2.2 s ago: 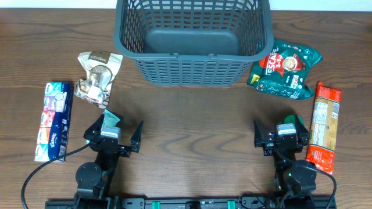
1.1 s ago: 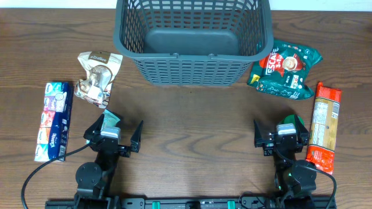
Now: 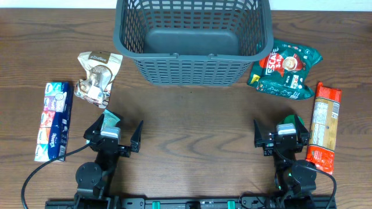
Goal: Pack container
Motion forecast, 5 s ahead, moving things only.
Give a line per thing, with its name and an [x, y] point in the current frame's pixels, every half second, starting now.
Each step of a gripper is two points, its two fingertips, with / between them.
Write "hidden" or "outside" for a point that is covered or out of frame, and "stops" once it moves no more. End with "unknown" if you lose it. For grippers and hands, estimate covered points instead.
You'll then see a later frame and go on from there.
left gripper: [103, 114]/[142, 121] [103, 114]/[142, 121] [104, 114]/[143, 121] [102, 116]/[141, 120] [74, 100]/[122, 101] [52, 75]/[101, 76] [46, 68]/[87, 71] [54, 69]/[89, 76] [71, 68]/[100, 81] [83, 64]/[110, 78] [85, 66]/[111, 77]

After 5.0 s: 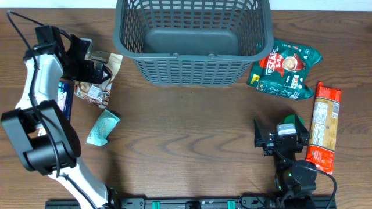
beige mushroom pouch: [98, 78] [98, 78] [98, 78] [96, 78] [95, 78] [79, 53] [100, 25] [142, 13] [173, 22] [169, 30] [167, 40]
left gripper: [85, 66]/[111, 77] [86, 69]/[112, 78] [87, 71]/[112, 78] [91, 72]/[105, 78] [93, 74]/[102, 78] [74, 46]/[85, 54] [90, 18]/[99, 25] [134, 3]/[142, 10] [175, 9]/[182, 16] [169, 13]/[178, 23] [166, 15]/[180, 28]

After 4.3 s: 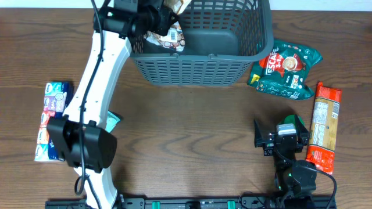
beige mushroom pouch: [169, 26] [168, 36] [167, 46] stops
left gripper: [170, 13]/[177, 20] [167, 14]/[179, 26] [164, 16]/[181, 31] [138, 13]/[161, 24] [80, 29]/[111, 34] [43, 64]/[76, 71] [37, 91]/[69, 97] [34, 110]/[63, 116] [38, 111]/[66, 118] [42, 113]/[73, 120] [44, 115]/[74, 121]

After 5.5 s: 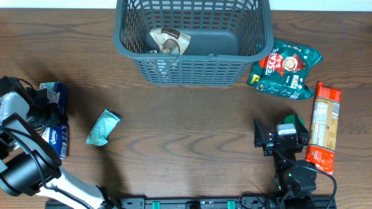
Kleenex tissue multipack: [53, 120] [51, 96] [46, 33] [99, 4] [160, 10] [191, 22] [187, 29] [184, 36] [184, 56] [185, 69] [185, 69]
left gripper: [45, 115]/[65, 120] [41, 91]/[63, 95] [36, 27]/[61, 31] [88, 0]/[109, 6] [149, 2]/[163, 14] [184, 12]/[202, 28] [181, 20]/[197, 39] [177, 29]/[192, 50] [177, 27]/[195, 48] [168, 8]/[188, 24] [73, 20]/[105, 24]

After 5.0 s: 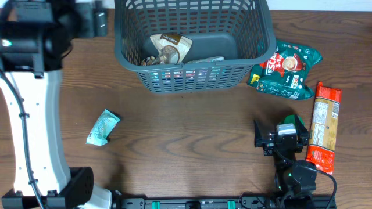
small teal packet: [103, 127] [103, 127] [103, 127] [103, 127] [103, 127] [103, 127] [102, 126] [101, 124] [99, 119] [77, 55] [122, 22]
left gripper: [73, 20]/[105, 24] [63, 61]/[96, 64] [77, 88]/[109, 91] [89, 117]/[119, 120] [92, 124]/[120, 128] [93, 124]/[117, 132] [95, 124]/[114, 132] [96, 122]/[110, 128] [96, 117]/[105, 122] [71, 57]/[83, 62] [118, 23]/[127, 28]

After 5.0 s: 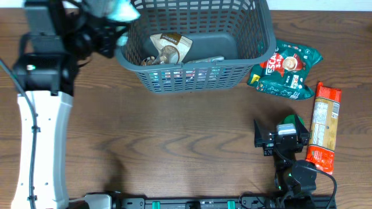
small teal packet: [122, 22] [164, 21] [164, 21] [166, 55] [192, 51] [213, 48] stops
left gripper: [118, 23]/[127, 28] [161, 24]/[170, 29] [160, 24]/[170, 29] [158, 22]/[177, 38] [136, 15]/[158, 27] [107, 12]/[131, 23] [48, 30]/[72, 47] [20, 38]/[45, 57] stops
right gripper: [255, 120]/[296, 116] [255, 120]/[296, 116] [255, 120]/[296, 116] [255, 120]/[296, 116] [255, 120]/[296, 116] [255, 120]/[296, 116] [255, 120]/[296, 116] [255, 120]/[296, 116] [255, 120]/[296, 115] [266, 114]/[311, 113] [292, 82]/[349, 82]

